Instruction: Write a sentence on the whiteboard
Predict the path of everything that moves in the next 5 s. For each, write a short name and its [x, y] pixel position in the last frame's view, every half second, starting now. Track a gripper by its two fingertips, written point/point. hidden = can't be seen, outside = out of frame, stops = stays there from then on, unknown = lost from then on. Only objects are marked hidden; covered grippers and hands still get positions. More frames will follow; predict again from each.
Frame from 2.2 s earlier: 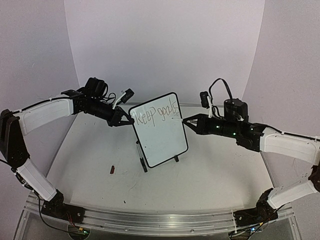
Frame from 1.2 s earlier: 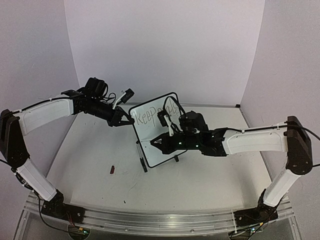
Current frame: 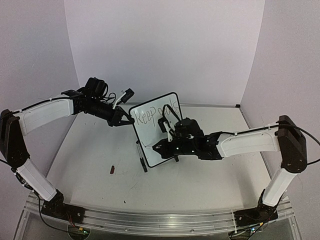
white marker pen: [154, 147] [151, 141] [151, 140] [150, 139] [153, 140] [155, 144] [154, 144] [153, 143] [153, 141] [156, 138] [159, 145]
right gripper: [153, 149]/[153, 146] [150, 143]/[150, 140] [150, 142]/[150, 140] [149, 141]/[149, 139] [152, 142]/[152, 139] [154, 146]/[154, 143] [153, 146]/[154, 143] [152, 145]/[152, 142] [152, 143]/[152, 140] [155, 140]/[155, 138] [158, 146]/[159, 144]

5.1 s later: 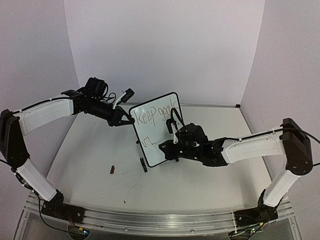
white marker pen: [159, 145] [160, 142] [165, 135] [171, 134] [168, 134] [167, 135] [167, 136] [168, 140] [168, 143] [168, 139] [171, 134]
right gripper: [158, 147]/[159, 145] [158, 144]/[159, 141] [164, 137]/[164, 135] [169, 136]/[170, 133] [167, 135]/[167, 133] [165, 137]/[166, 134] [166, 138]/[166, 136] [166, 142]/[167, 139] [167, 145]/[167, 143] [167, 141]/[167, 138] [170, 136]/[170, 134]

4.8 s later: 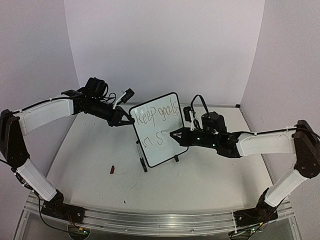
white marker pen: [171, 134] [171, 136] [173, 140] [174, 139] [172, 133] [171, 132] [171, 131] [175, 132] stops
right gripper: [170, 136]/[170, 133] [170, 138]/[170, 136] [172, 142]/[173, 139] [173, 141]/[173, 138] [171, 135]/[171, 132] [169, 134]/[170, 131] [169, 133]/[169, 131] [174, 134]/[174, 131] [176, 137]/[176, 134] [176, 137]/[176, 135] [174, 136]/[174, 134]

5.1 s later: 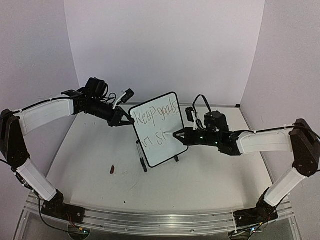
white marker pen: [174, 134] [176, 138] [177, 135] [179, 139] [179, 142] [180, 130] [180, 125] [179, 127] [179, 129] stops
right gripper: [173, 136]/[173, 134] [175, 140]/[175, 137] [176, 137]/[177, 134] [178, 141]/[178, 138] [178, 144]/[178, 141] [179, 132]/[179, 129] [178, 127]/[179, 124] [177, 129]/[178, 126] [178, 131]/[178, 128] stops

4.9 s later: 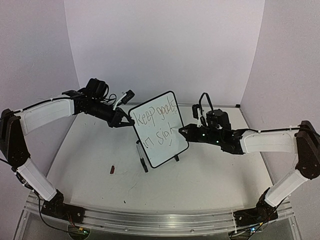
white marker pen: [180, 130] [181, 129] [183, 134] [183, 131] [182, 129] [184, 127] [184, 125] [182, 125] [183, 129] [185, 132] [186, 131]
right gripper: [178, 131]/[179, 129] [179, 131]/[180, 128] [182, 135]/[182, 133] [182, 132]/[182, 130] [181, 131]/[182, 129] [183, 129]/[184, 127] [184, 127]/[184, 125] [181, 127]/[181, 124] [182, 130]/[183, 128] [184, 134]/[185, 131] [186, 133]/[186, 131]

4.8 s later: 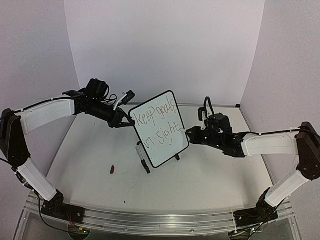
black-framed whiteboard on stand: [160, 129] [160, 129] [160, 129] [160, 129] [159, 129] [157, 130] [156, 130] [154, 130] [150, 131] stops
white marker pen: [186, 131] [187, 131] [188, 132] [187, 131] [191, 128] [193, 126] [195, 127] [196, 126] [198, 125] [200, 124] [200, 129]
left gripper: [134, 124]/[134, 121] [134, 124]/[134, 121] [134, 124]/[134, 121] [134, 124]/[134, 121] [134, 123]/[133, 120] [133, 121]/[132, 118] [132, 118]/[131, 116] [131, 119]/[130, 117] [125, 124]/[124, 121] [121, 132]/[120, 129] [116, 148]/[116, 146]
right gripper: [186, 133]/[186, 130] [186, 133]/[187, 131] [187, 134]/[188, 131] [186, 134]/[187, 131] [190, 130]/[191, 128] [193, 128]/[194, 126] [195, 129]/[195, 127] [196, 129]/[197, 126] [198, 128]/[198, 125] [199, 127]/[200, 124] [199, 131]/[199, 129]

